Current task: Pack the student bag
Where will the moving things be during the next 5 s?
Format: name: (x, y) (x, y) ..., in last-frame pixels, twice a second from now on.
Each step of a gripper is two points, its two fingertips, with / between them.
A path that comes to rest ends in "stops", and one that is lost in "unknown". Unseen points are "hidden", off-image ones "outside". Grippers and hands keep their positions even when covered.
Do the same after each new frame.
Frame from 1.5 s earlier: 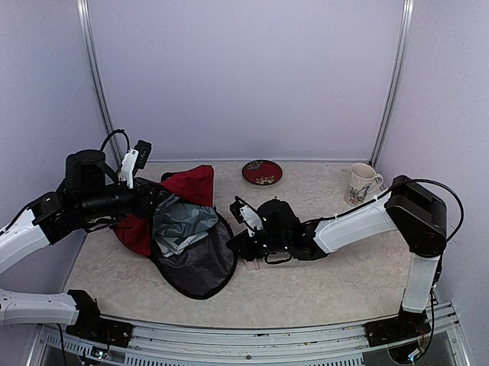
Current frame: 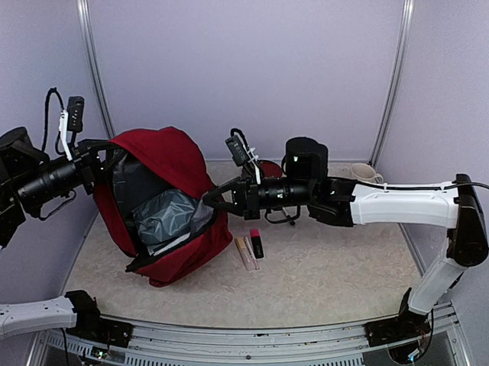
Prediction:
red backpack: (162, 206) (189, 217) (215, 228) (223, 225) (223, 226) (224, 229) (222, 229) (221, 229) (221, 228) (219, 228) (229, 231)
robot's left gripper: (130, 146)/(130, 146) (161, 151)/(161, 151) (178, 148)/(178, 148) (177, 138)/(178, 138) (179, 139)/(180, 139) (181, 139)/(181, 139) (179, 139)/(182, 140) (161, 156)/(174, 172) (130, 162)/(143, 178) (157, 229)/(168, 244) (191, 252)/(197, 263)
robot's right gripper: (204, 200)/(204, 200) (235, 150)/(235, 150) (258, 152)/(263, 152) (260, 128)/(270, 107) (224, 153)/(229, 116) (236, 192)/(233, 170) (228, 179)/(228, 179) (251, 168)/(251, 168) (257, 171)/(257, 171) stops

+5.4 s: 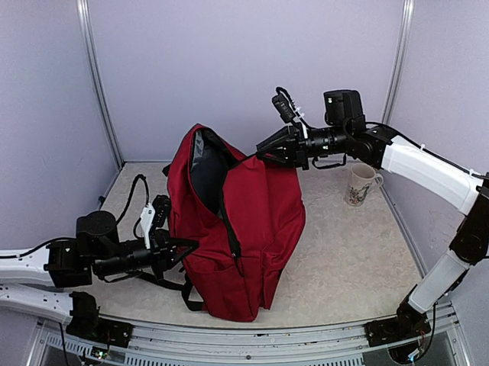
red backpack: (234, 224) (233, 222) (231, 223) (227, 227) (214, 225) (208, 218) (217, 214) (224, 213) (228, 213) (233, 213) (237, 215)
robot's left gripper: (196, 241)/(197, 242) (181, 212)/(182, 213) (175, 208)/(176, 208) (172, 207)/(173, 207) (157, 193)/(158, 193) (179, 181)/(181, 182) (199, 174)/(201, 174) (210, 179)/(211, 180) (212, 182)/(214, 183) (214, 186)/(216, 186) (219, 189)/(220, 190)
robot's right gripper: (258, 154)/(258, 149) (236, 134)/(240, 114) (203, 293)/(198, 276) (206, 270)/(206, 259) (194, 229)/(196, 219) (186, 249)/(188, 237) (209, 228)/(215, 221) (216, 227)/(224, 223) (217, 223)/(228, 219) (235, 218)/(235, 218) (240, 223)/(240, 223)

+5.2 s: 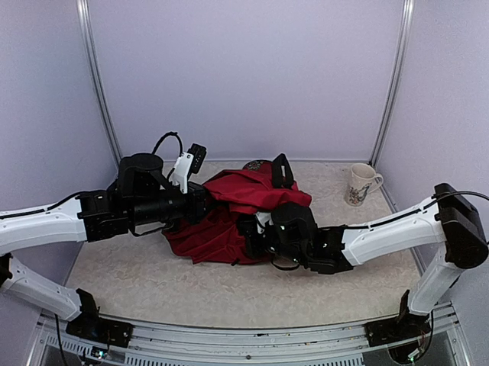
red backpack: (238, 217) (237, 215) (243, 215) (253, 216) (262, 219) (260, 223) (258, 227) (258, 225) (260, 219) (262, 212) (259, 225)
robot's left gripper: (222, 195)/(223, 195) (224, 199)/(225, 199) (225, 200)/(226, 200) (217, 190)/(239, 213) (206, 210)/(227, 236) (222, 235)/(228, 242) (229, 242)/(230, 243) (227, 242)/(228, 243) (222, 232)/(223, 233) (213, 223)/(214, 224) (215, 232)/(223, 245)
robot's right gripper: (239, 225)/(239, 225) (239, 222)/(239, 222) (257, 222)/(257, 222) (259, 221)/(259, 221) (259, 229)/(259, 229) (270, 237)/(270, 237) (266, 245)/(271, 243) (267, 241)/(267, 241) (288, 228)/(288, 228) (306, 204)/(306, 204) (295, 199)/(295, 199)

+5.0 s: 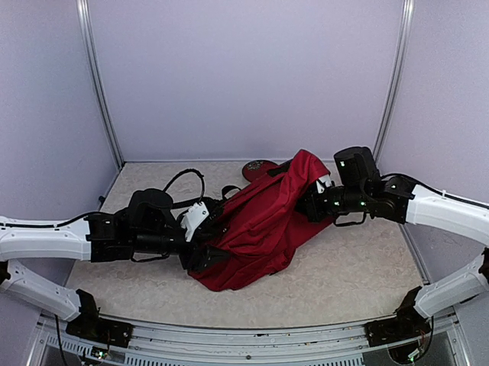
red backpack: (258, 226) (244, 226) (239, 225) (229, 219) (226, 216) (227, 216) (230, 215) (232, 214) (232, 213) (234, 206) (230, 209)
robot's left gripper: (217, 233)/(228, 254) (250, 177)/(266, 207) (248, 193)/(249, 194) (226, 188)/(227, 188) (214, 185)/(220, 188) (198, 157)/(228, 188) (238, 224)/(250, 248) (230, 222)/(248, 250) (221, 231)/(221, 232) (210, 222)/(211, 222) (203, 219)/(223, 246)
robot's right gripper: (291, 203)/(291, 203) (273, 206)/(273, 206) (271, 215)/(271, 215) (261, 222)/(261, 222) (262, 218)/(262, 218) (267, 208)/(267, 208) (267, 206)/(267, 206) (267, 205)/(267, 205) (273, 196)/(273, 196) (303, 171)/(303, 171) (292, 156)/(292, 156)

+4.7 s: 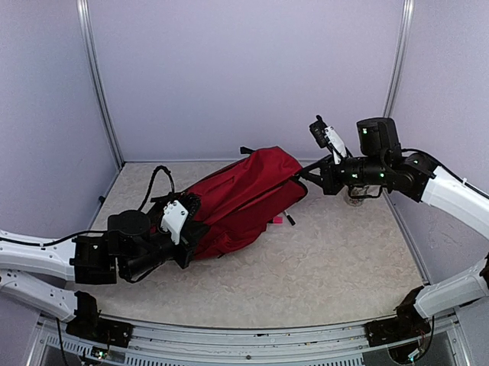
red backpack: (234, 206) (228, 211) (214, 210) (212, 208) (211, 206) (209, 204) (212, 209) (204, 208) (202, 207) (206, 208) (219, 212)
robot's left gripper: (206, 225)/(207, 225) (225, 194)/(251, 231) (219, 171)/(246, 193) (197, 170)/(212, 180) (218, 186)/(219, 186) (200, 178)/(201, 179) (169, 162)/(171, 163) (174, 137)/(191, 161) (202, 134)/(223, 158) (208, 142)/(208, 142) (191, 122)/(203, 136)
robot's right gripper: (304, 171)/(304, 171) (267, 154)/(267, 154) (235, 153)/(235, 153) (229, 155)/(229, 155) (227, 156)/(227, 156) (284, 151)/(284, 151) (283, 142)/(283, 142) (244, 127)/(244, 127) (233, 131)/(233, 131) (238, 138)/(238, 138) (282, 150)/(282, 150)

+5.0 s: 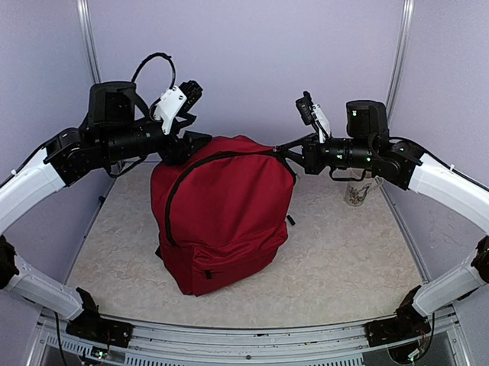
red backpack: (220, 212) (224, 215) (227, 218) (218, 218) (206, 217) (195, 215) (190, 212) (193, 212) (203, 214) (211, 220) (217, 227)
robot's left gripper: (195, 121)/(210, 140) (236, 154)/(248, 187) (256, 154)/(276, 201) (250, 175)/(251, 176) (202, 152)/(203, 153) (193, 145)/(194, 146) (184, 138)/(185, 138) (186, 143)/(187, 144) (185, 166)/(209, 189) (192, 187)/(206, 219) (203, 208)/(216, 238)
robot's right gripper: (282, 150)/(282, 150) (279, 151)/(279, 151) (278, 152)/(278, 152) (279, 155)/(279, 155) (284, 185)/(284, 185) (268, 203)/(268, 203) (260, 225)/(269, 208) (239, 220)/(239, 220) (254, 208)/(254, 208) (261, 202)/(261, 202) (264, 200)/(264, 200)

